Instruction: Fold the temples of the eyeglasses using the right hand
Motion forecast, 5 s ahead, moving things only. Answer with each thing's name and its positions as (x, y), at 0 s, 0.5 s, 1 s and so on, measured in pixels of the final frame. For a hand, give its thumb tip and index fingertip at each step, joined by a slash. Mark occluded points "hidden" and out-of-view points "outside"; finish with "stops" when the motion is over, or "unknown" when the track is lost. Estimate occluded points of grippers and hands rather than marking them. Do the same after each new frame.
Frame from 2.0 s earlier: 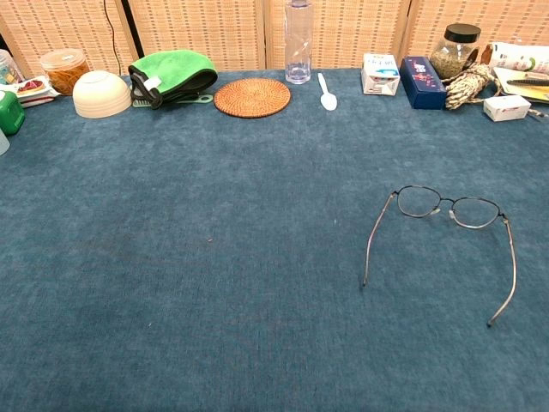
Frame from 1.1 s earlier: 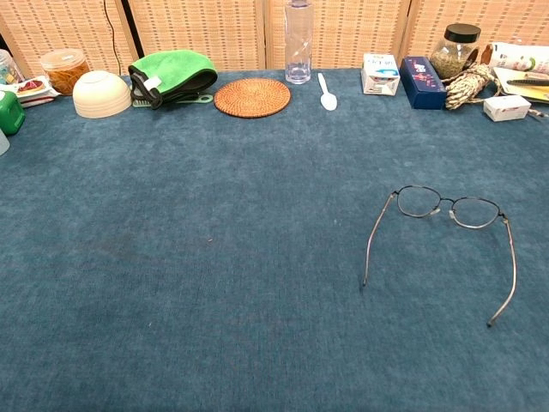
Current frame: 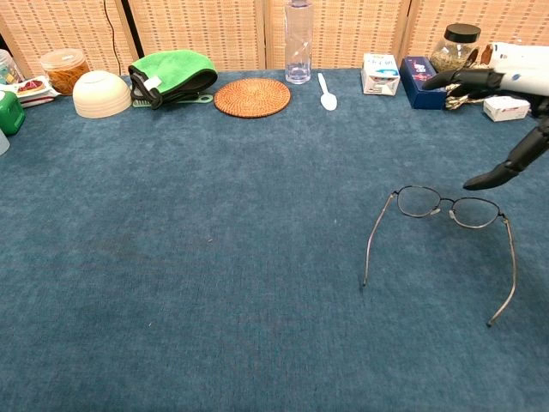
thin metal-framed eyeglasses: (444, 232) (444, 232) (450, 221) (462, 203) (472, 192) (474, 188) (469, 198) stops
five-fingered robot hand: (464, 186)/(423, 87) (432, 207)/(399, 118) (434, 213)/(405, 129) (446, 208)/(422, 126) (463, 195)/(445, 111) (474, 185)/(463, 97) (468, 191)/(455, 101) (478, 196)/(449, 114) (511, 204)/(462, 138) (533, 219)/(479, 155) (535, 226)/(483, 167)

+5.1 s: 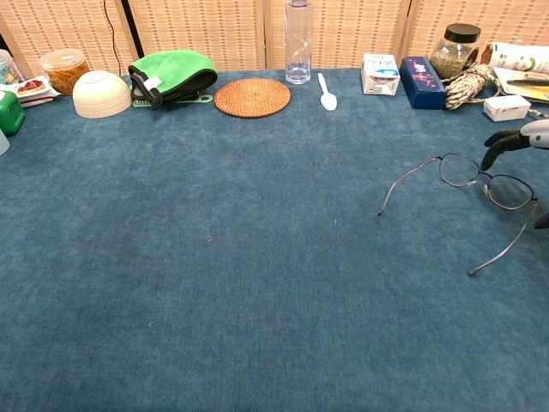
thin metal-framed eyeglasses: (468, 199) (465, 199) (460, 195) (460, 189) (459, 187) (459, 186) (459, 186) (459, 186) (459, 186) (466, 189) (474, 185)
five-fingered robot hand: (534, 227)/(483, 169) (522, 228)/(478, 181) (510, 226)/(481, 191) (505, 220)/(486, 188) (510, 213)/(485, 182) (508, 197)/(478, 158) (459, 183)/(426, 129) (381, 174)/(349, 103) (375, 199)/(340, 130) (406, 208)/(368, 138) (468, 208)/(427, 135)

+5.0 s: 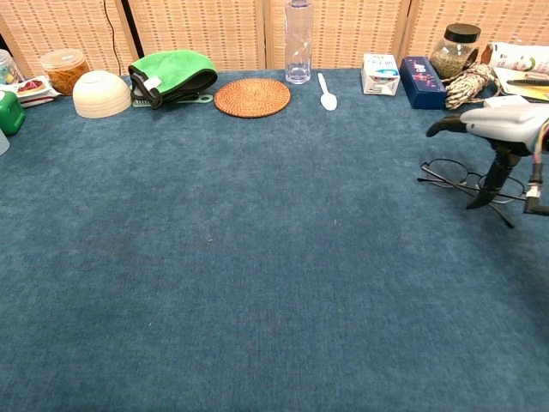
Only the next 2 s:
five-fingered robot hand: (468, 208)/(427, 135) (485, 199)/(450, 142) (502, 195)/(465, 134) (530, 176)/(492, 101) outside

